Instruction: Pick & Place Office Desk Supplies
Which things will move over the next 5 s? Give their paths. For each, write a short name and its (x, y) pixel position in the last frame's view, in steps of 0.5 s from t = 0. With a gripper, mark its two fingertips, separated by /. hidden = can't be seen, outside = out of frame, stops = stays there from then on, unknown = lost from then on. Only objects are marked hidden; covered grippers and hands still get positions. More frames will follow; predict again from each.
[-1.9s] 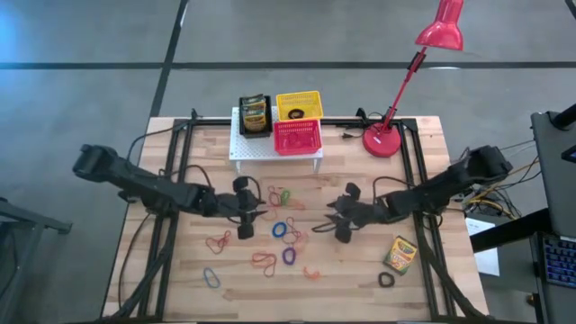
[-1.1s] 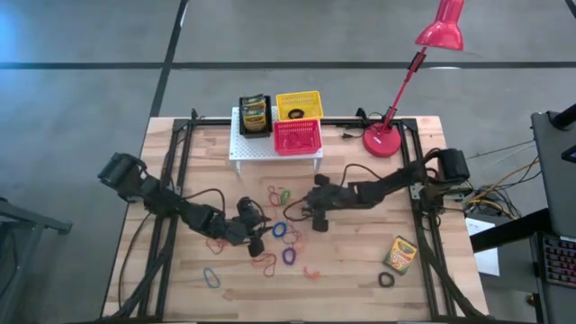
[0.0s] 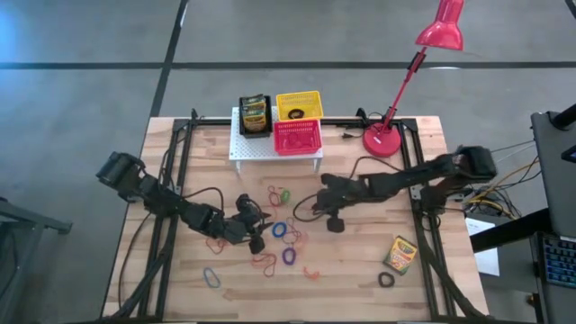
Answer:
pink rubber band: (316, 208) (309, 172) (302, 137) stops
pink rubber band: (270, 213) (270, 213) (270, 213) (270, 213) (270, 213) (270, 213) (270, 213) (274, 214) (299, 163) (292, 138) (294, 141)
robot's left gripper: (271, 216)/(274, 223) (272, 216)/(275, 223) (272, 215)/(274, 223) (272, 216)/(274, 223) (272, 216)/(275, 223) (261, 205)/(265, 212) (261, 206)/(264, 211) (275, 208)/(275, 208) (299, 159)/(299, 159) (284, 129)/(285, 130) (284, 125)/(291, 133)
robot's right gripper: (312, 209)/(312, 209) (307, 162)/(307, 162) (301, 135)/(301, 134) (306, 148)/(309, 138) (324, 220)/(322, 210) (321, 228)/(320, 220) (316, 231)/(315, 223) (315, 231)/(315, 224) (318, 237)/(317, 232) stops

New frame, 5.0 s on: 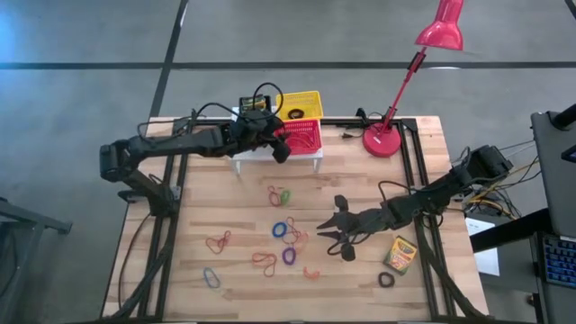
red rubber band: (275, 196) hidden hidden (275, 196) (275, 196) (281, 195) (303, 182) (300, 134) (296, 139) stops
robot's left gripper: (284, 125)/(291, 133) (289, 172)/(292, 183) (277, 203)/(280, 213) (273, 197)/(276, 206) (275, 203)/(277, 209) (279, 211)/(279, 211) (303, 189)/(303, 190) (299, 131)/(299, 131) (292, 133)/(294, 137) (285, 134)/(288, 140) (297, 175)/(299, 184)

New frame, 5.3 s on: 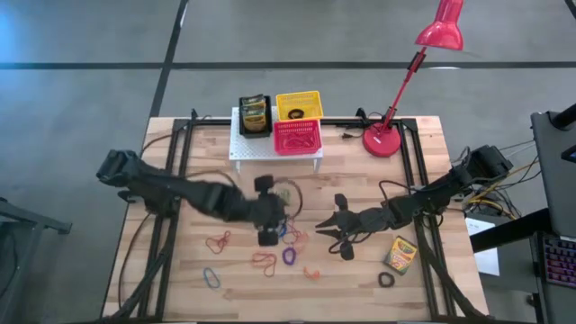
green hair tie: (285, 196) (285, 196) (285, 196) hidden hidden hidden hidden hidden (311, 111) stops
robot's left gripper: (288, 204)/(289, 213) (270, 218)/(273, 226) (267, 217)/(269, 224) stops
robot's right gripper: (316, 231)/(316, 228) (309, 231)/(308, 228) (289, 213)/(289, 205) (283, 205)/(283, 199) (299, 203)/(299, 202) (299, 194)/(299, 193) (300, 110)/(300, 110) (304, 106)/(305, 105) (307, 117)/(310, 110) (317, 199)/(317, 191) (302, 223)/(303, 217)

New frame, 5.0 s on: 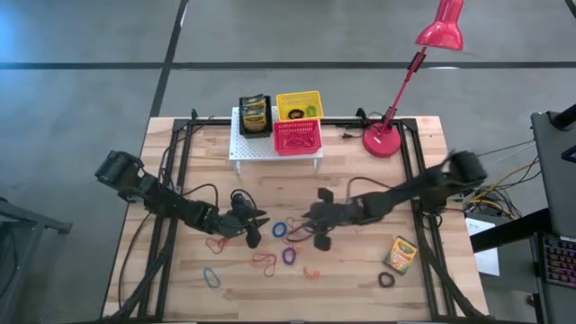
blue hair tie: (279, 229) (279, 229) (282, 227) (290, 217) (301, 203) hidden hidden hidden (305, 108) stops
robot's right gripper: (302, 223)/(303, 217) (286, 227)/(286, 220) (285, 225)/(285, 225) (293, 217)/(293, 217) (301, 171)/(301, 171) (311, 102)/(311, 102) (311, 106)/(312, 105) (317, 140)/(318, 134) (322, 214)/(322, 210) (310, 240)/(307, 232) (310, 243)/(307, 237)

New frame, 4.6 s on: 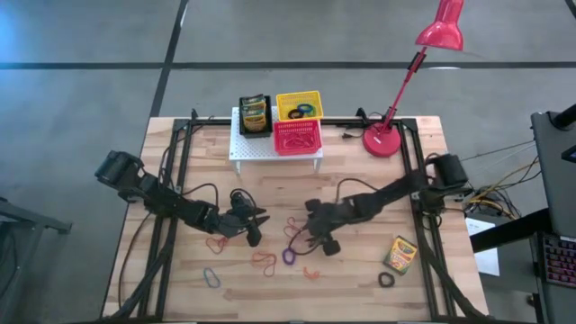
pink rubber band: (301, 241) (301, 241) (301, 241) (301, 241) (302, 241) (304, 242) (305, 242) (305, 242) (304, 240) (303, 198) (306, 136)
robot's right gripper: (306, 240)/(302, 231) (311, 241)/(309, 238) (313, 233)/(313, 233) (310, 238)/(308, 235) (312, 246)/(304, 239) (314, 239)/(314, 239) (307, 225)/(307, 225) (309, 236)/(308, 229) (307, 234)/(307, 234) (302, 182)/(302, 182) (308, 122)/(308, 122)

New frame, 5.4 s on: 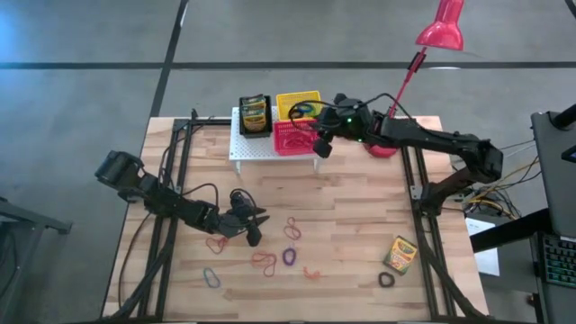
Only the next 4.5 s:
red rubber band: (292, 229) (292, 229) (292, 229) (292, 229) (292, 229) (292, 229) (295, 229) (307, 228) (316, 222) (302, 177)
robot's right gripper: (309, 125)/(312, 119) (320, 180)/(321, 171) (304, 238)/(302, 229) (299, 240)/(296, 232) (298, 237)/(296, 233) (297, 238)/(294, 233) (301, 236)/(300, 235) (317, 228)/(317, 228) (318, 227)/(318, 227) (304, 191)/(304, 191)

